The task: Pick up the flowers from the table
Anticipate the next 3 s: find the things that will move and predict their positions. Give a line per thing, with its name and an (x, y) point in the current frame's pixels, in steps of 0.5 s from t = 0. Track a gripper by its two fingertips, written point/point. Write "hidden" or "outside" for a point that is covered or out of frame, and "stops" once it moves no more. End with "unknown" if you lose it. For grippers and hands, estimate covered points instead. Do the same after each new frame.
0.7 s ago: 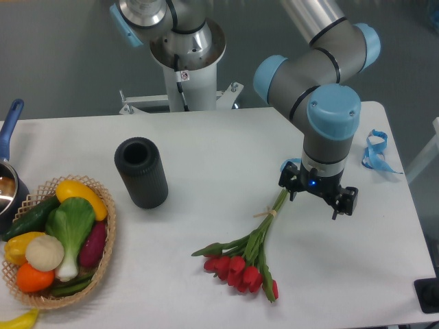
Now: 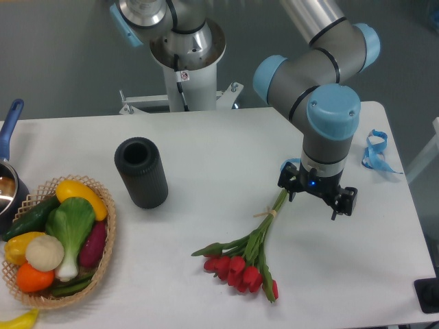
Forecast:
bouquet of red tulips: (248, 251) (248, 251) (248, 251) (248, 251) (247, 251) (246, 249) (255, 246)
black two-finger gripper: (290, 201)/(333, 219) (284, 206)/(327, 221) (266, 217)/(308, 232) (252, 220)/(290, 236) (243, 224)/(273, 238) (253, 232)/(264, 236) (261, 228)/(272, 232)

